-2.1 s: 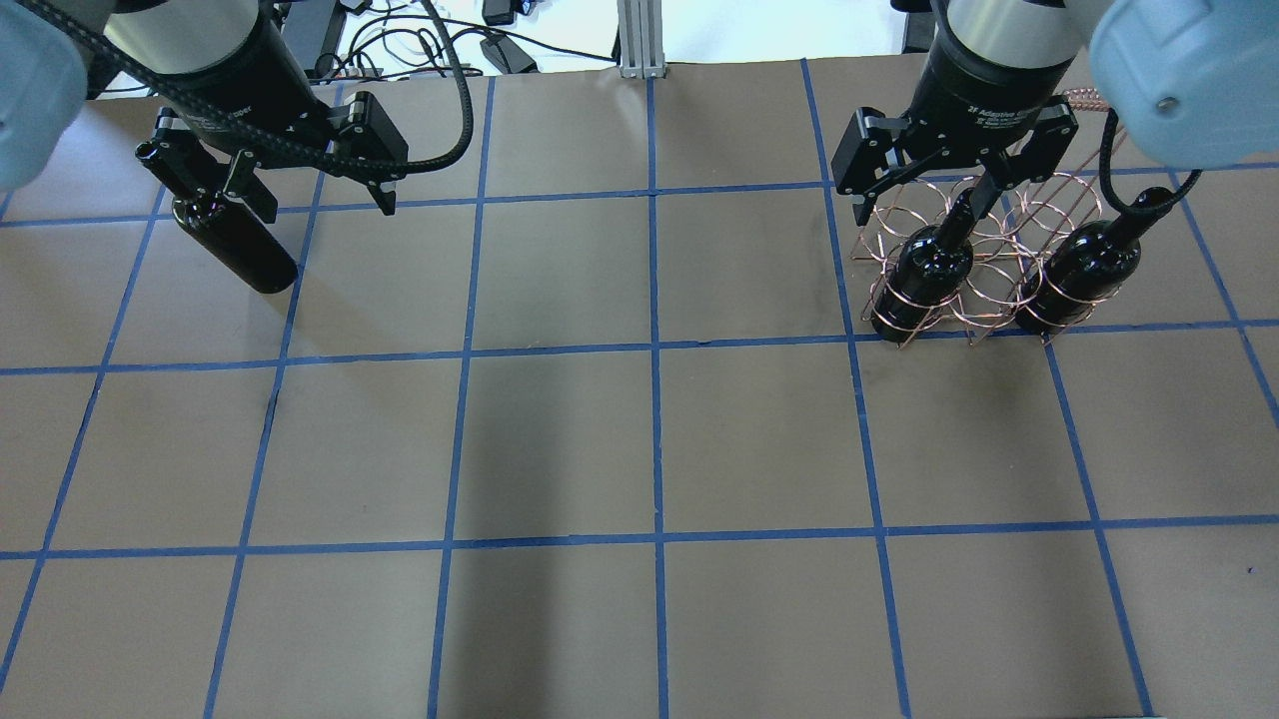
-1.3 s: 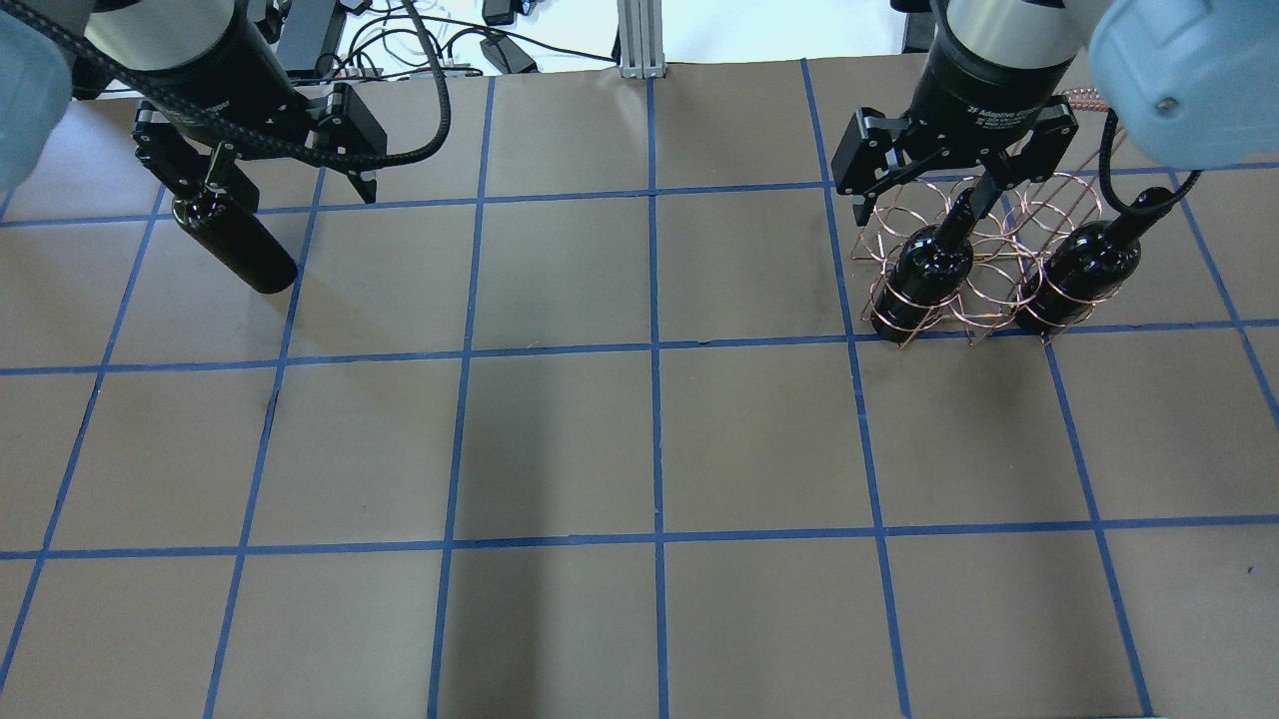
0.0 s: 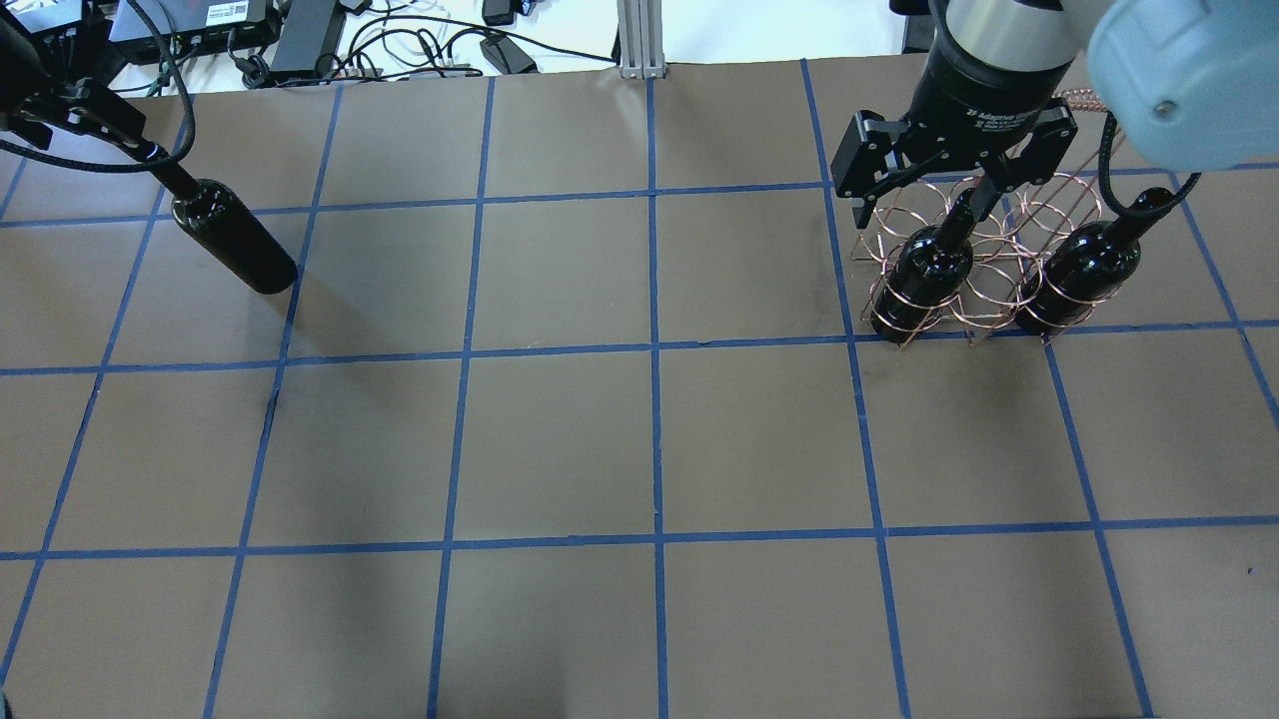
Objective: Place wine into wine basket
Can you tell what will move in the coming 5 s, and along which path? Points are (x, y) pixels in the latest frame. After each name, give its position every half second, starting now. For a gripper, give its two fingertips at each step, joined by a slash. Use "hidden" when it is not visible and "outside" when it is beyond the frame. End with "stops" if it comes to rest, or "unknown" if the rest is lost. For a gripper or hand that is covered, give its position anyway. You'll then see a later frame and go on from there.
dark wine bottle: (230, 232) (230, 232) (230, 232) (230, 232) (230, 232) (230, 232) (229, 232) (228, 232) (271, 244) (368, 289) (462, 324)
robot's left gripper: (55, 141)/(142, 150) (98, 159)/(172, 161) (122, 169)/(191, 169) (135, 175)/(200, 173) (143, 174)/(197, 172) (147, 169)/(193, 168) (152, 170)/(191, 169) (158, 171)/(184, 170) (171, 156)/(201, 154) (285, 204)/(319, 197) (461, 290)/(495, 277)

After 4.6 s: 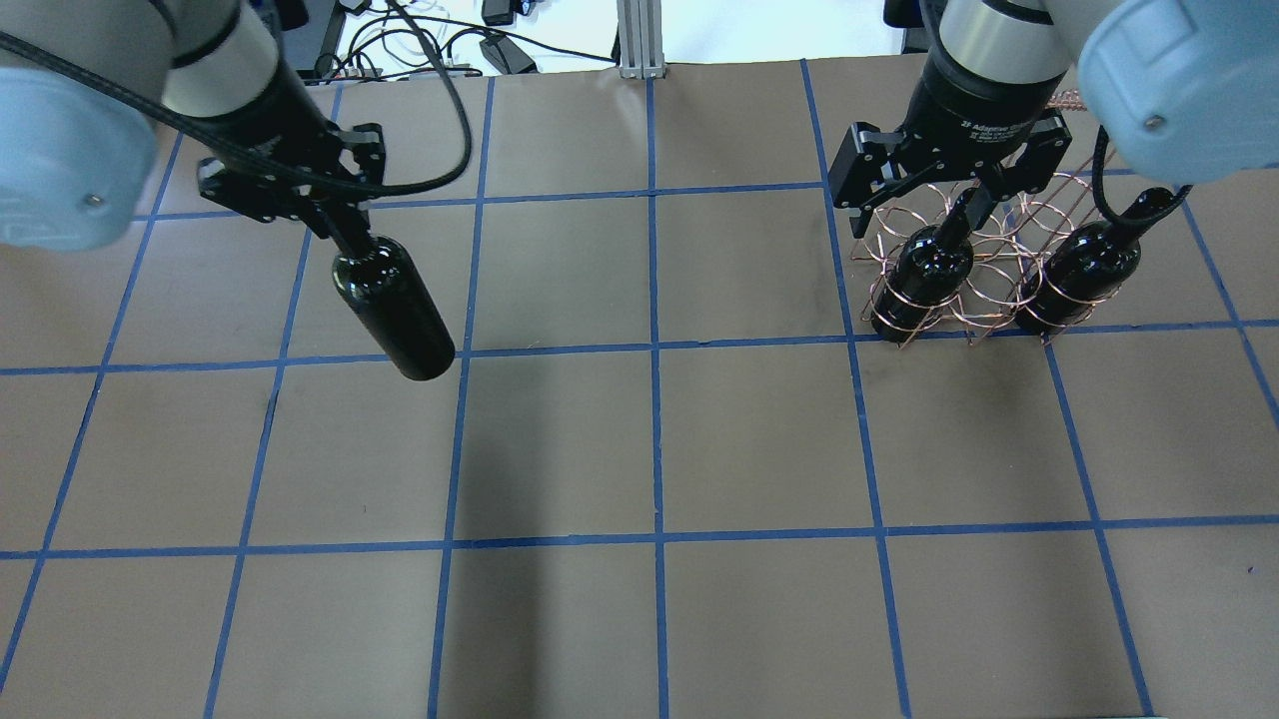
dark wine bottle: (390, 300) (484, 331) (577, 362) (604, 363) (609, 354) (612, 353) (614, 360) (614, 365) (614, 370) stops
robot's left gripper: (325, 225)/(359, 217) (483, 303)/(517, 289) (554, 324)/(585, 308) (579, 296)/(608, 280) (583, 296)/(612, 280) (583, 303)/(612, 289) (585, 309)/(613, 295) (584, 315)/(612, 300) (584, 319)/(612, 304) (575, 326)/(619, 303) (550, 318)/(631, 277)

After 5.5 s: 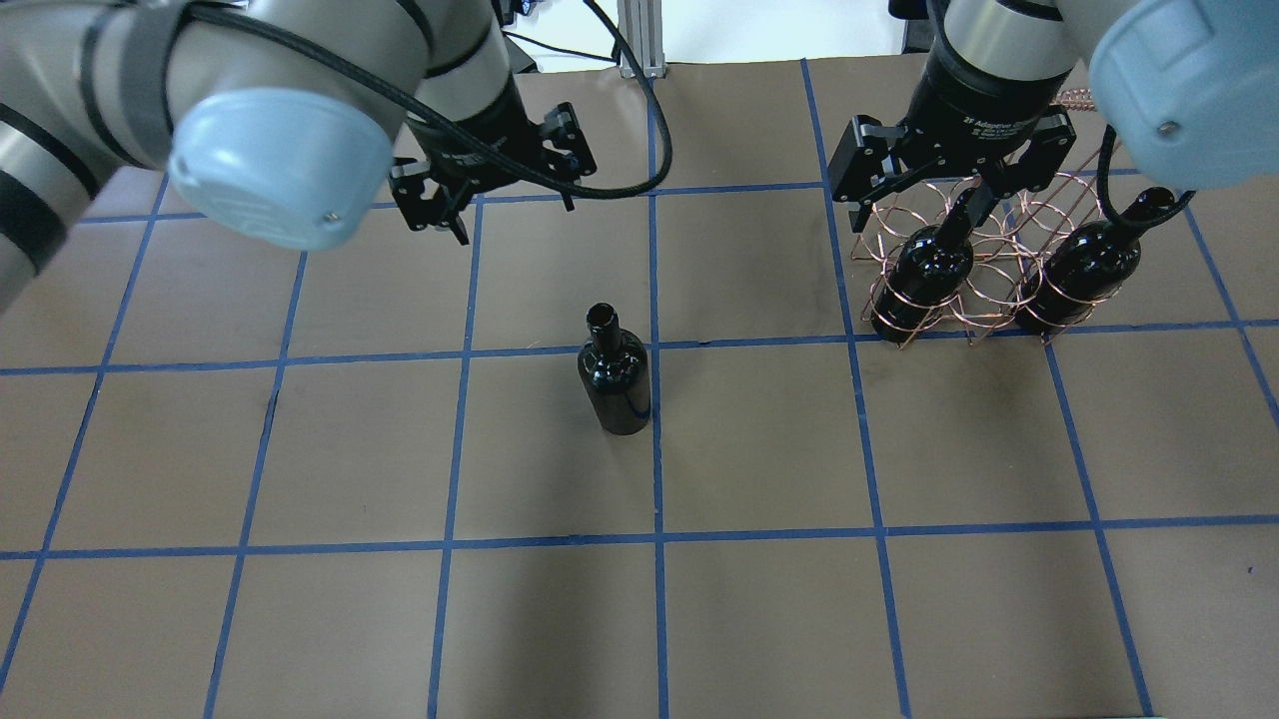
dark wine bottle: (614, 375) (614, 375) (614, 375) (614, 375) (614, 375) (614, 375) (614, 375) (613, 375) (613, 373) (635, 346) (709, 315)
robot's left gripper: (473, 237)/(567, 205) (339, 194)/(445, 183) (281, 192)/(390, 185) (275, 198)/(384, 193) (275, 208)/(383, 203) (277, 210)/(385, 206) (277, 212)/(386, 207) stops
robot's right gripper: (859, 226)/(967, 222) (838, 220)/(947, 215) (700, 254)/(808, 248) (559, 293)/(663, 285) (555, 323)/(652, 314) (561, 337)/(646, 329) (572, 345)/(637, 339) (578, 345)/(628, 340) (586, 343)/(618, 340) (603, 318)/(635, 315) (681, 269)/(715, 265)

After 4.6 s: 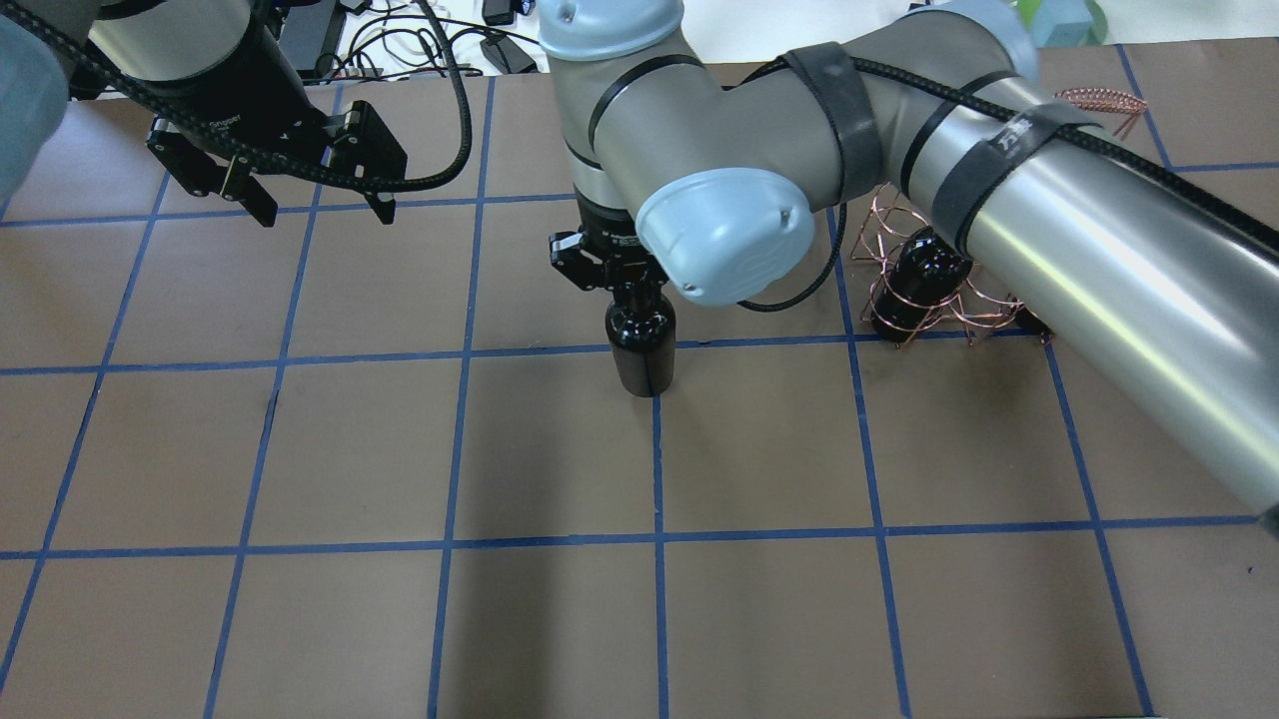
dark wine bottle: (642, 337) (729, 309) (865, 298) (1008, 290) (1075, 240) (1056, 195) (1045, 201) (1040, 209) (1037, 216) (1033, 222) (1028, 230)
robot's right gripper: (612, 309)/(644, 306) (715, 260)/(750, 256) (878, 246)/(917, 242) (1021, 230)/(1061, 222) (1121, 184)/(1158, 174) (1097, 133)/(1131, 123) (1079, 137)/(1111, 127) (1075, 145)/(1106, 136) (1064, 151)/(1095, 142) (1060, 157)/(1090, 149) (1053, 168)/(1082, 159)

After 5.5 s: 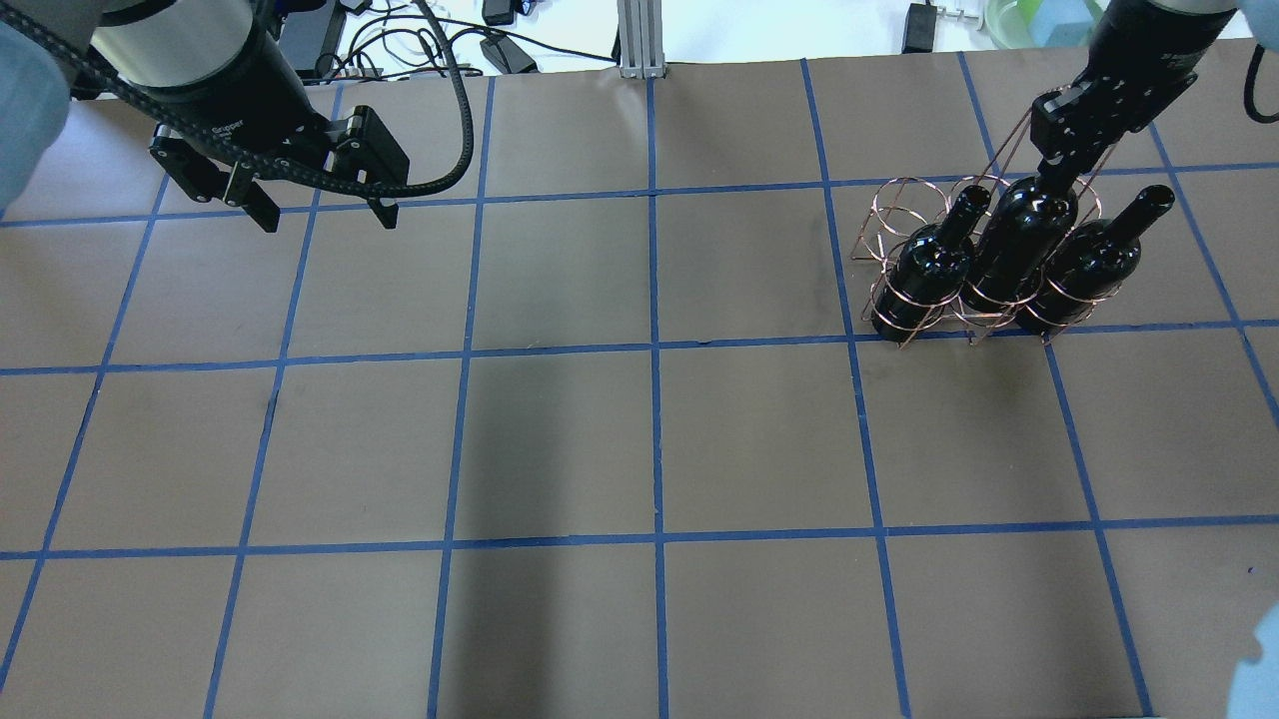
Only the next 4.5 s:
dark wine bottle: (1023, 238) (1019, 248) (1014, 258) (1008, 265) stops
robot's right gripper: (1045, 178)/(1073, 170) (1039, 189)/(1066, 181) (1034, 201)/(1061, 193) (1029, 214)/(1056, 206) (1027, 222)/(1055, 214) (1024, 216)/(1086, 198) (1059, 180)/(1159, 156) (977, 178)/(1091, 166) (899, 196)/(1015, 184) (896, 200)/(1010, 187)

